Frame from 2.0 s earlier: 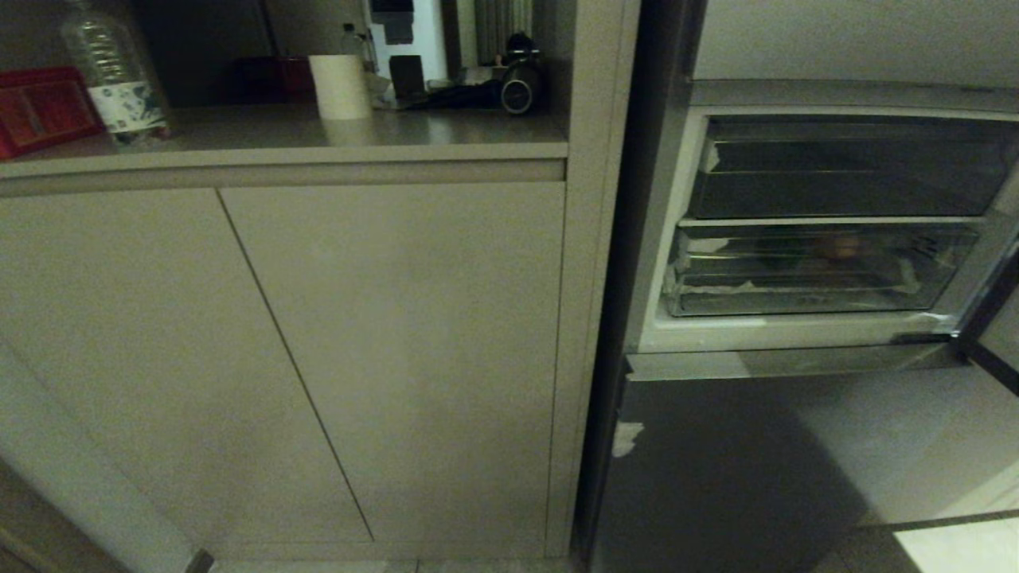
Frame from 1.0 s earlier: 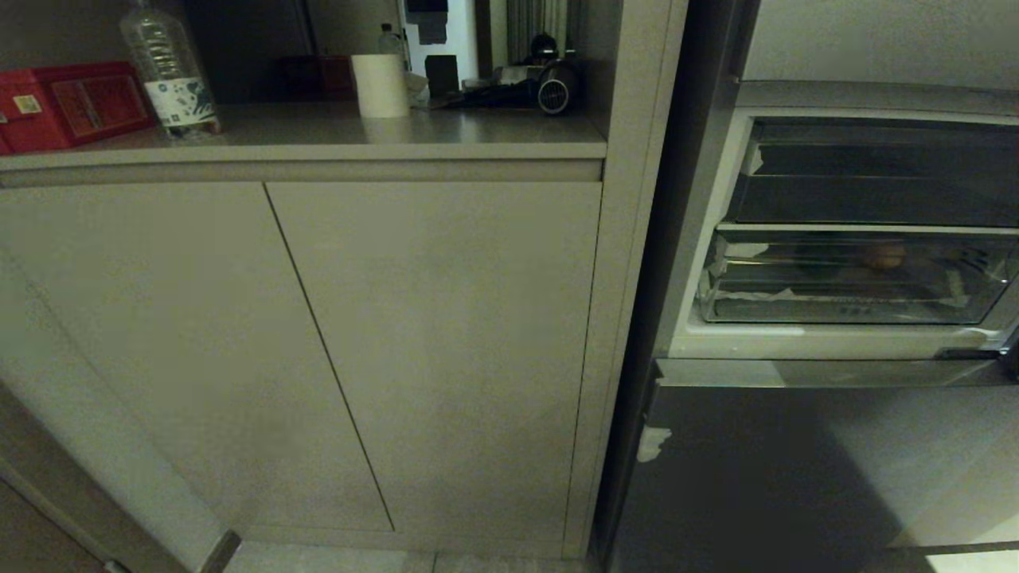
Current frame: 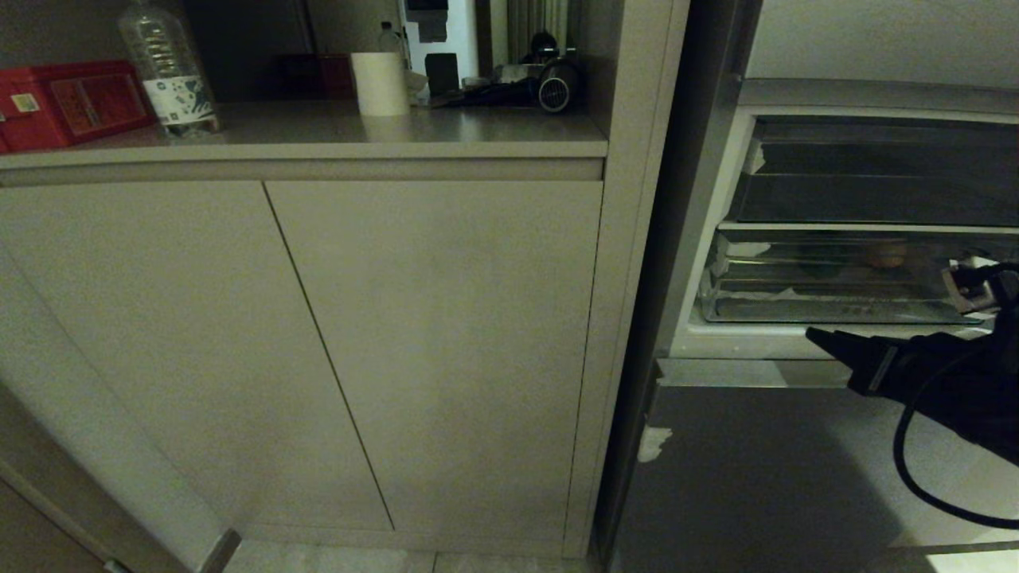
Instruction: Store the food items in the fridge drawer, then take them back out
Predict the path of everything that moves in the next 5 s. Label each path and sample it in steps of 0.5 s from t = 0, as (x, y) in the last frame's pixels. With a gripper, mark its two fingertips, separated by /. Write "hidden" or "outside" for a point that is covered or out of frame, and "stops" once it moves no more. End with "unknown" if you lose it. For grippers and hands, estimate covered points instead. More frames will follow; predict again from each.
robot's right gripper: (807, 324)/(834, 327) (757, 294)/(807, 293) (728, 280)/(794, 279) (718, 273)/(786, 274) (709, 274)/(776, 276) (707, 269)/(774, 272) (708, 265)/(775, 269) (708, 262)/(775, 266) (720, 263)/(763, 266) (732, 265)/(733, 265) (733, 269)/(734, 270)

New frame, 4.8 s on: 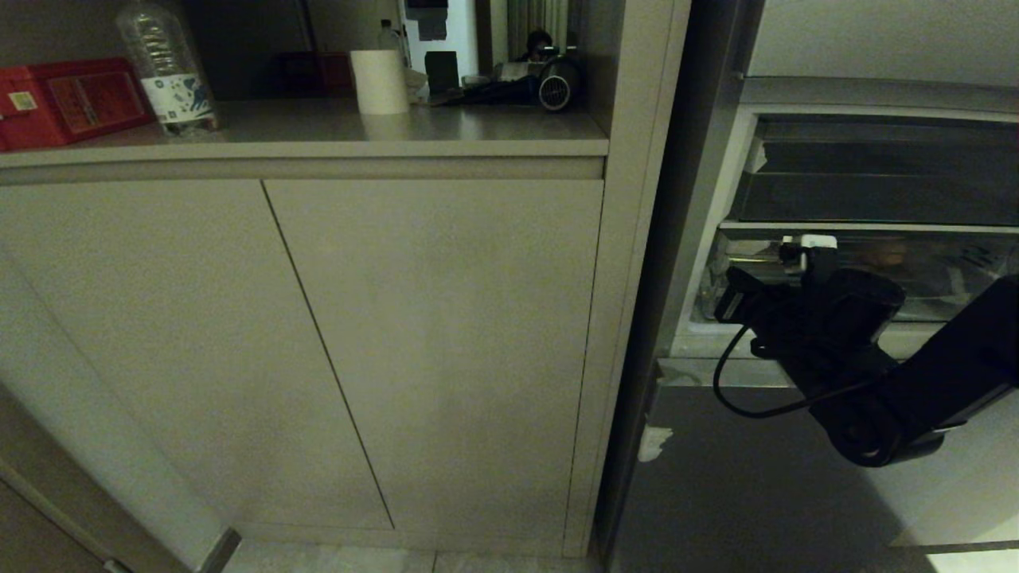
clear plastic fridge drawer: (861, 277) (861, 277) (861, 277) (861, 277) (861, 277) (861, 277) (861, 277) (862, 278) (868, 285) (878, 298) (882, 302)
green bell pepper: (828, 256) (828, 256) (828, 256) (828, 256) (828, 256) (828, 256) (828, 256) (830, 256) (841, 262) (860, 272) (866, 275)
golden brown bread roll: (884, 255) (884, 255) (884, 255) (884, 255) (884, 255) (884, 255) (884, 255) (886, 255) (900, 261) (922, 273) (930, 277)
robot's right gripper: (730, 266)/(731, 266) (734, 269)/(742, 270) (709, 267)/(753, 270) (700, 262)/(757, 266) (698, 261)/(759, 265) (696, 257)/(757, 261) (711, 258)/(733, 260) (708, 257)/(711, 257) (722, 269)/(725, 269) (760, 306)/(781, 307) (826, 309)/(893, 314)

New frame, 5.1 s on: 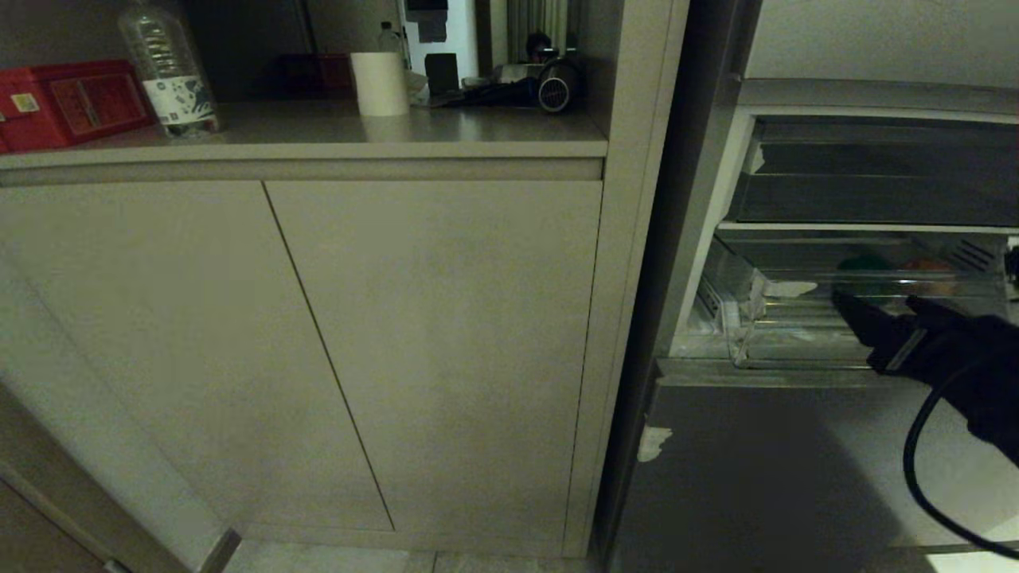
clear plastic fridge drawer: (882, 302) (882, 302) (882, 302) (886, 307) (889, 312) (894, 320) (903, 334) (911, 349) stops
green bell pepper: (866, 275) (866, 275) (866, 275) (873, 281) (881, 286) (891, 295) (908, 310) (926, 324) stops
golden brown bread roll: (930, 277) hidden (930, 277) (937, 281) (944, 285) (955, 292) (972, 306) (989, 319) stops
robot's right gripper: (836, 285)/(911, 293) (833, 242)/(922, 249) (808, 235)/(893, 239) (798, 243)/(880, 244) (809, 263)/(892, 260) (826, 289)/(913, 288) (859, 300)/(951, 304) (869, 320)/(959, 331) (870, 300)/(960, 313) (879, 284)/(967, 299) (874, 285)/(958, 299)

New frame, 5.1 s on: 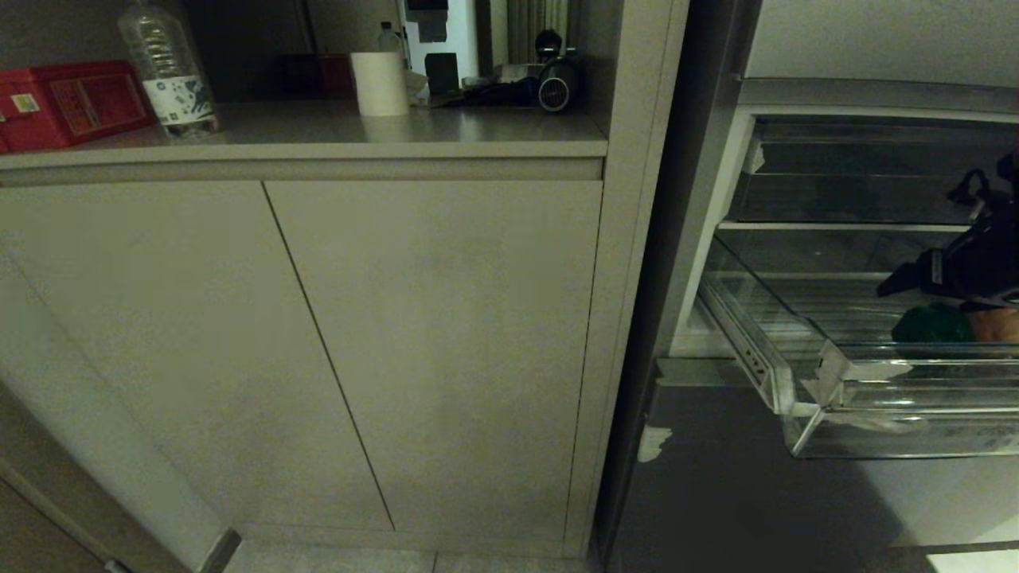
green bell pepper: (931, 329) (931, 329) (931, 329) (931, 329) (931, 329) (931, 329) (946, 323) (977, 311) hidden hidden hidden
robot's right gripper: (873, 286)/(957, 300) (867, 297)/(950, 311) (865, 305)/(947, 319) (867, 309)/(950, 323) (868, 315)/(952, 329) (877, 323)/(941, 333) (887, 309)/(946, 319) (927, 287)/(994, 298) outside outside outside

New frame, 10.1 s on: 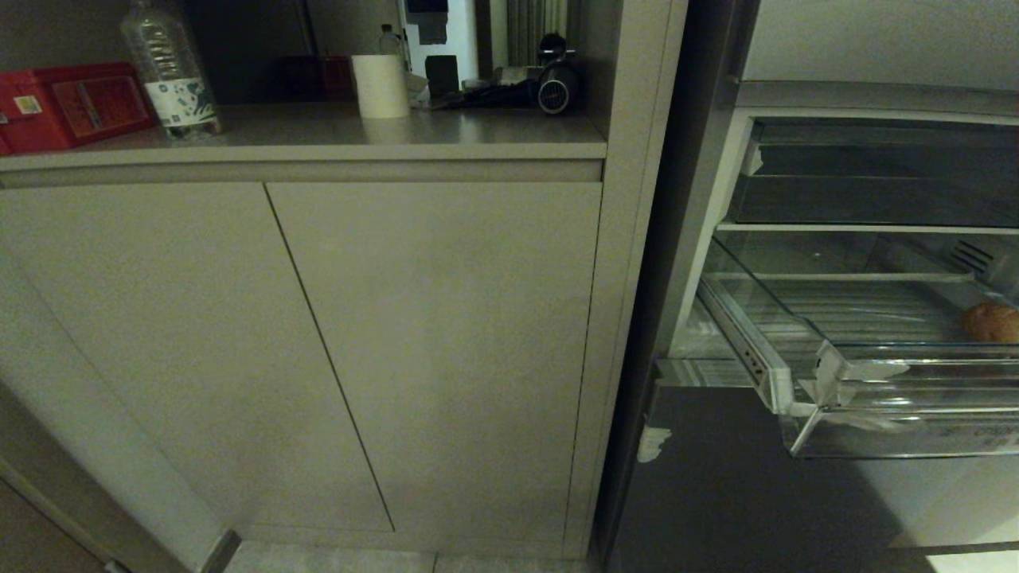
clear plastic fridge drawer: (914, 353) (914, 353) (914, 353) (914, 353) (914, 353) (914, 353) (895, 387) (877, 418) stops
golden brown bread roll: (995, 323) (995, 323) (995, 323) (995, 323) (995, 323) (995, 323) (976, 358) (954, 389) stops
robot's right gripper: outside outside outside outside outside outside outside outside outside outside (993, 354)/(995, 355)

